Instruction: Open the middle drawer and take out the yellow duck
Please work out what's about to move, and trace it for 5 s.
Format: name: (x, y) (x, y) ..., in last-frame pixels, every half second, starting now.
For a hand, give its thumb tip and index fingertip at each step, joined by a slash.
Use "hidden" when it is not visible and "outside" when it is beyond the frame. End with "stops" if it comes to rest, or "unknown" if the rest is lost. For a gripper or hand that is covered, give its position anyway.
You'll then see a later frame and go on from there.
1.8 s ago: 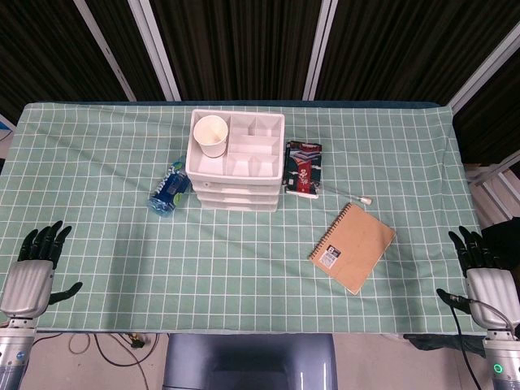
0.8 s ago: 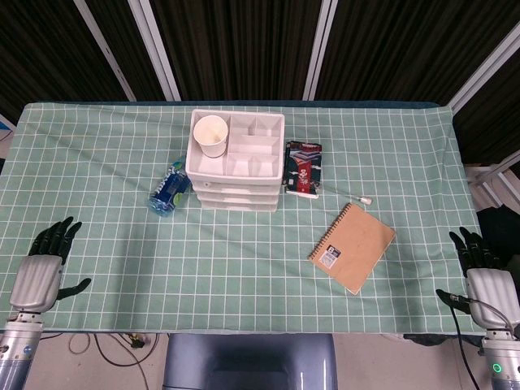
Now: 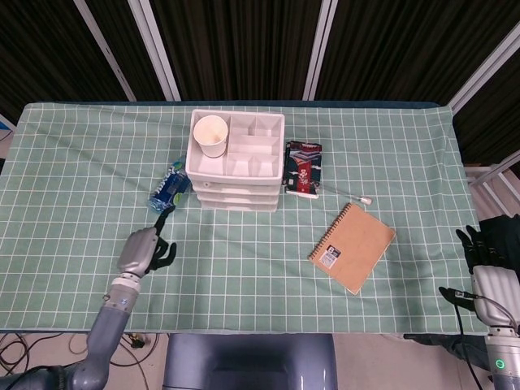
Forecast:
clear plastic middle drawer: (237, 180) (237, 180) (237, 180) (237, 180) (238, 180) (240, 179) (244, 183) (246, 187) stops
white drawer cabinet: (236, 160) (236, 160) (236, 160) (236, 160) (236, 160) (238, 160) (243, 163) (245, 166) stops
white paper cup: (211, 135) (211, 135) (211, 135) (211, 135) (212, 135) (214, 136) (217, 140) (220, 144) stops
left robot hand: (175, 243)/(174, 206) (219, 240)/(217, 206) (237, 234)/(233, 202) (244, 230)/(239, 200) (251, 229)/(247, 200) (256, 227)/(253, 199) (259, 229)/(259, 205) (257, 234)/(261, 214) (253, 238)/(261, 219) (249, 230)/(261, 209) (239, 222)/(249, 202)

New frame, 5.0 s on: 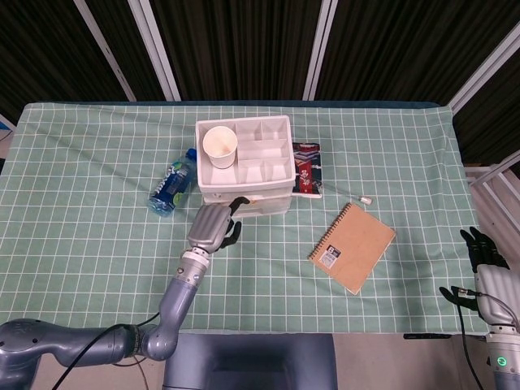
yellow duck: (249, 202) (249, 203) (248, 208) (246, 218) (240, 227) (234, 238) (231, 245) (230, 249) (230, 249) (230, 249) hidden
clear plastic middle drawer: (246, 188) (246, 191) (246, 196) (244, 206) (240, 217) (236, 228) (232, 236) (231, 240) stops
white drawer cabinet: (245, 167) (245, 167) (245, 169) (245, 171) (245, 174) (244, 176) stops
gold bell with key ring: hidden hidden (217, 207) (215, 212) (210, 218) (204, 227) (200, 234) (199, 238) hidden hidden hidden
left robot hand: (239, 222)/(249, 202) (236, 223)/(246, 206) (234, 225)/(242, 213) (232, 232)/(239, 225) (224, 238)/(230, 233) (217, 245)/(223, 243) (213, 253)/(219, 251) (217, 274)/(223, 248) (223, 263)/(232, 240) (228, 255)/(251, 232) (233, 252)/(252, 241)

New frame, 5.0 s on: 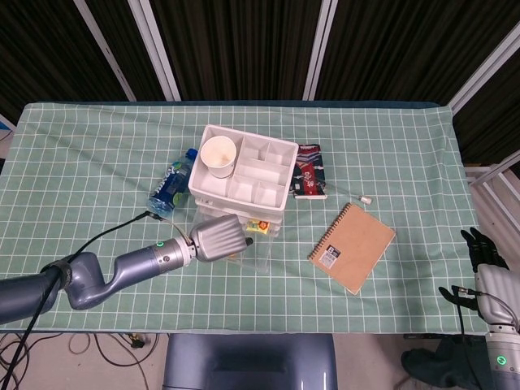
yellow duck: hidden hidden hidden hidden hidden hidden hidden (130, 241) (137, 246) (143, 250) (148, 253)
left robot hand: (233, 252)/(252, 241) (234, 251)/(254, 243) (236, 254)/(257, 249) (236, 253)/(255, 250) (238, 249)/(256, 246) (232, 243)/(249, 237) (197, 235)/(215, 224) (130, 245)/(144, 229) (136, 250)/(148, 231) (141, 252)/(153, 226) (144, 253)/(158, 223)

